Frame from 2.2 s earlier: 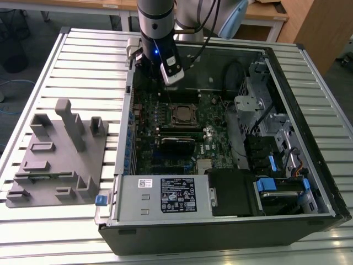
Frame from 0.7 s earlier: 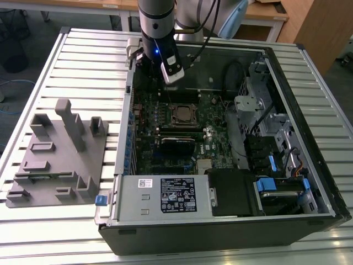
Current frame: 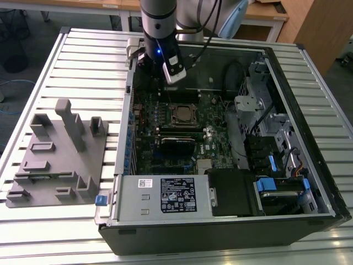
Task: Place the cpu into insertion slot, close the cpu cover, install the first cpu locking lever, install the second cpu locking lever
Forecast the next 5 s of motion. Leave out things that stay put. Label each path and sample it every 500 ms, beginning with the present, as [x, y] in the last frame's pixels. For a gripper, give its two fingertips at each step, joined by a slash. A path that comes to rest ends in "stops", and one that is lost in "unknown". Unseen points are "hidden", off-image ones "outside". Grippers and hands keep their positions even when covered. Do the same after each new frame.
metal CPU locking lever: [169, 96] [169, 95] [170, 95] [172, 95] [174, 95] [176, 96] [178, 96] [180, 97] stops
black robot gripper: [161, 88]/[163, 87] [162, 88]/[164, 87] [164, 88]/[167, 87] [167, 89]/[169, 88] [169, 89]/[171, 88] [171, 89]/[173, 88] [172, 89]/[175, 88] [174, 89]/[176, 88] [175, 89]/[177, 88] stops

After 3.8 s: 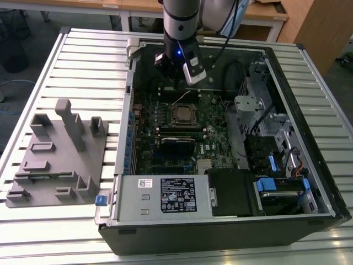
black robot gripper: [175, 89]/[177, 88] [176, 89]/[178, 88] [177, 89]/[179, 88] [178, 89]/[180, 88] [179, 89]/[181, 88] [180, 90]/[182, 89] [180, 90]/[183, 89] stops

